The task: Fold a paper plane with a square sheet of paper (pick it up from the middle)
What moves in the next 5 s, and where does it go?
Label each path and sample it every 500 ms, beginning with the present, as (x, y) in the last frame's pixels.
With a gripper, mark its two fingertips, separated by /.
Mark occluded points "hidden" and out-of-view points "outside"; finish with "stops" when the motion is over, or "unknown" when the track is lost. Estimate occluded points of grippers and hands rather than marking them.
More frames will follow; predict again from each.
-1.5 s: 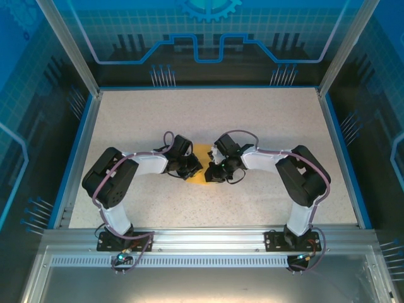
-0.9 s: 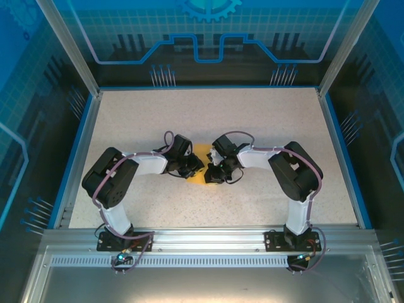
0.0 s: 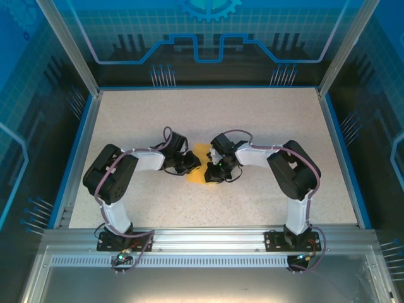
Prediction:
robot's left gripper: (197, 167)/(199, 166) (186, 155)/(188, 153) (196, 159)/(198, 158) (195, 164)/(195, 164) (195, 164)/(196, 164) (195, 164)/(196, 164) (195, 164)/(196, 164) (195, 164)/(196, 164) (194, 162)/(198, 158) (193, 163)/(198, 158) (195, 170)/(201, 164)
robot's right gripper: (207, 183)/(209, 184) (208, 184)/(209, 184) (208, 184)/(209, 184) (209, 183)/(210, 184) (197, 165)/(198, 165) (198, 170)/(198, 170) (199, 174)/(199, 174) (208, 182)/(208, 182) (210, 166)/(211, 166) (207, 164)/(210, 164) (211, 164)/(214, 164)

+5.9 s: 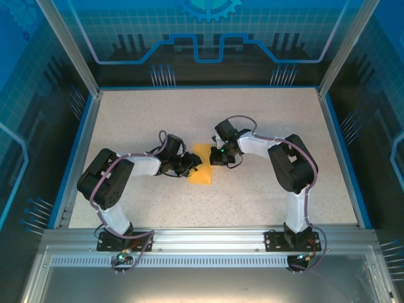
yellow folded paper: (201, 164) (201, 164) (198, 158) (181, 145) (160, 147) (175, 153) (193, 152) (198, 153) (201, 154) stops
robot's left gripper: (197, 170)/(201, 165) (200, 168)/(203, 165) (199, 166)/(200, 165) (176, 141)/(176, 141) (164, 145)/(164, 146) (187, 153)/(188, 153) (198, 157)/(202, 159) (211, 148)/(222, 149) (184, 148)/(196, 143) (192, 151)/(198, 148) (191, 151)/(197, 148)
robot's right gripper: (212, 164)/(213, 164) (212, 164)/(213, 165) (211, 159)/(218, 159) (224, 145)/(244, 148) (233, 145)/(253, 149) (239, 145)/(260, 151) (243, 147)/(263, 155) (242, 149)/(262, 157) (217, 152)/(235, 156) (210, 161)/(224, 165) (206, 163)/(219, 168)

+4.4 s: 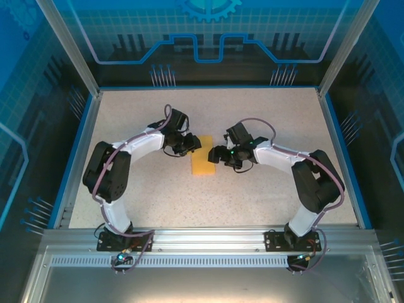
yellow folded paper: (203, 155) (203, 155) (202, 154) (202, 154) (203, 162) (203, 164) (203, 164) (203, 164) (203, 163) (201, 159) (201, 160)
robot's right gripper: (210, 160)/(225, 164) (207, 162)/(220, 167) (205, 167)/(216, 171) (211, 169)/(211, 169) (214, 177)/(214, 177) (215, 176)/(219, 177) (214, 174)/(219, 176) (214, 176)/(219, 178) (216, 177)/(216, 177) (207, 163)/(207, 163) (211, 168)/(211, 168)

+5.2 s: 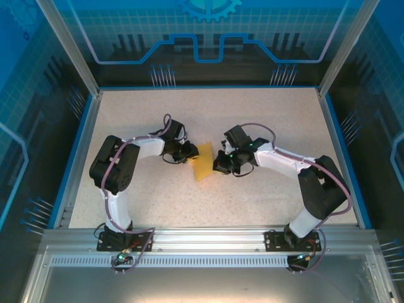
robot's right gripper: (214, 171)/(214, 171) (218, 175)/(218, 175) (209, 168)/(209, 168) (203, 167)/(203, 167) stops

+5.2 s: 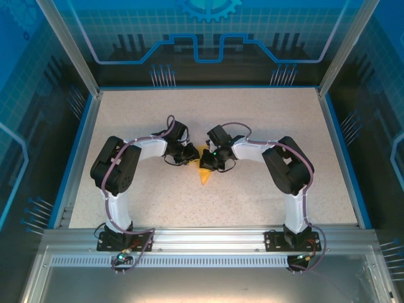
robot's left gripper: (195, 161)/(198, 160) (195, 160)/(198, 159) (195, 160)/(198, 159) (196, 160)/(198, 159) (196, 160)/(197, 159) (195, 160)/(198, 158) (183, 165)/(187, 162) (194, 173)/(195, 173) (202, 180)/(203, 180) stops

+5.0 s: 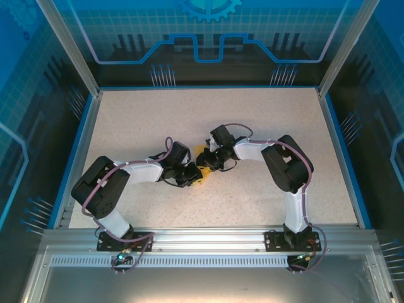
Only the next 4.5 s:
robot's left gripper: (200, 181)/(202, 179) (199, 182)/(201, 180) (200, 181)/(203, 178) (200, 181)/(202, 180) (199, 181)/(200, 181) (199, 181)/(200, 181) (199, 181)/(200, 181) (196, 176)/(201, 173) (200, 150)/(204, 147) (203, 153)/(206, 150)
robot's right gripper: (197, 166)/(201, 168) (197, 166)/(201, 168) (198, 166)/(201, 168) (198, 166)/(202, 168) (198, 165)/(202, 167) (204, 162)/(210, 165) (205, 165)/(210, 167) stops

